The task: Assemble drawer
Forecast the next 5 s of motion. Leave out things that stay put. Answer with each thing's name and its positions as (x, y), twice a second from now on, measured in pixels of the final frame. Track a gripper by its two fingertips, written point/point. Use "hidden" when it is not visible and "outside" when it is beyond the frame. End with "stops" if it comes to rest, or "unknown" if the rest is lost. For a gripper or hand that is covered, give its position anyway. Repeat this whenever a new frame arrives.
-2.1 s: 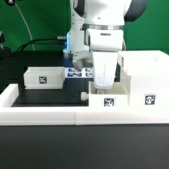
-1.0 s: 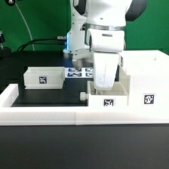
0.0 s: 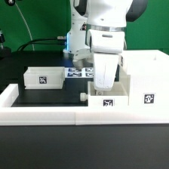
white drawer with knob: (106, 97) (107, 97) (108, 96) (109, 97) (109, 98) (109, 98) (109, 98) (109, 98) (109, 98) (112, 98) (122, 97)
gripper: (99, 95)/(99, 94) (100, 94)/(100, 94) (100, 94)/(100, 94) (102, 94)/(102, 93) (102, 95)/(101, 89) (95, 82)/(94, 75) (77, 78)/(77, 71) (65, 91)/(66, 81) (67, 101)/(69, 90) (81, 101)/(82, 90) (90, 101)/(91, 89)

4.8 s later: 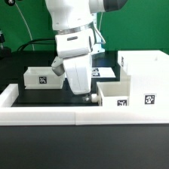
white drawer with knob: (118, 97) (128, 97) (139, 96) (140, 97) stops
gripper: (87, 101)/(88, 89) (99, 101)/(100, 89) (108, 99)/(109, 87) (108, 96)/(109, 84) (73, 93)/(77, 81) (46, 71)/(55, 63) (40, 64)/(51, 57) (38, 64)/(58, 58) (40, 67)/(63, 64) (41, 67)/(66, 64) (46, 69)/(69, 67)

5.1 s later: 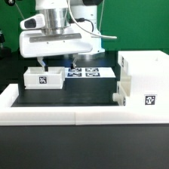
white drawer with knob: (44, 78) (44, 78) (44, 78) (42, 78) (41, 78) (49, 75) (59, 71) (69, 68) (82, 68) (91, 70) (95, 71)
gripper: (47, 71)/(69, 69) (54, 80)/(76, 78) (48, 80)/(69, 79) (54, 80)/(61, 80) (57, 80)/(58, 80) (62, 77)/(64, 77) (81, 68)/(82, 68) (88, 66)/(90, 66) (89, 67)/(90, 66) (92, 68)/(92, 68) (91, 69)/(91, 69)

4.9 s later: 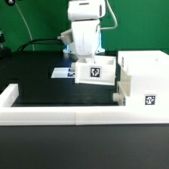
white drawer with knob: (95, 70) (96, 73) (98, 78) (98, 79) (102, 79) (102, 79) (107, 79) stops
gripper: (91, 69)/(91, 69) (91, 72)/(91, 71) (92, 76)/(93, 76) (92, 77)/(92, 77) (94, 77)/(94, 77) (94, 77)/(94, 76) (97, 77)/(97, 77) (97, 77)/(97, 77) (94, 78)/(94, 77) (97, 78)/(97, 77) (97, 78)/(97, 77)

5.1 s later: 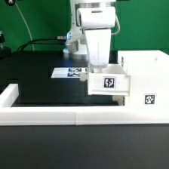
gripper: (97, 78)/(97, 77) (97, 78)/(97, 77) (97, 78)/(97, 78) (97, 78)/(97, 78) (97, 78)/(97, 78) (97, 78)/(97, 78) (98, 78)/(98, 78) (101, 78)/(101, 78) (96, 79)/(96, 78) stops

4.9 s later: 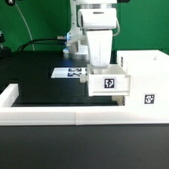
white drawer with knob: (107, 80) (107, 80) (107, 80) (108, 80) (109, 80) (116, 80) stops
gripper: (97, 79)/(97, 78) (96, 78)/(96, 78) (97, 78)/(96, 77) (97, 78)/(96, 77) (97, 78)/(97, 78) (103, 78)/(103, 78) (103, 78)/(103, 77) (105, 72)/(102, 66) (92, 58)/(89, 53) (76, 65)/(74, 59) (70, 80)/(69, 72)

